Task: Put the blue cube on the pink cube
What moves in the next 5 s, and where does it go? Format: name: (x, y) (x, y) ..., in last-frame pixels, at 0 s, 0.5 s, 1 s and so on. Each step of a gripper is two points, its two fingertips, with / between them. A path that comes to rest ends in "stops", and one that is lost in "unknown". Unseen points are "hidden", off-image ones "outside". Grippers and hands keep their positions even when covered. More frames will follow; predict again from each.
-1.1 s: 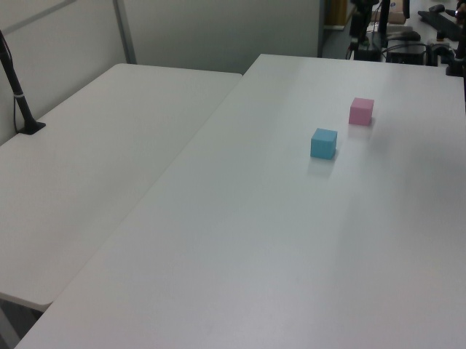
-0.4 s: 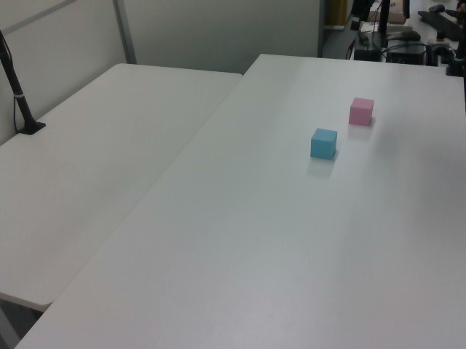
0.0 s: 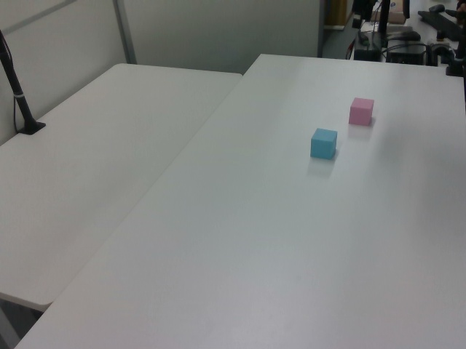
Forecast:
blue cube: (324, 144) (324, 144) (324, 144) (324, 144) (324, 144) (328, 130) (357, 85) (364, 85) (365, 91) stops
gripper: (367, 20)/(357, 28) (366, 20)/(359, 27) (353, 52)/(350, 61) (340, 103)/(338, 115) (332, 133)/(326, 148) (330, 130)/(325, 140) (364, 82)/(361, 90) (372, 82)/(369, 91) (370, 89)/(367, 98) (372, 87)/(364, 100) (372, 52)/(357, 64)

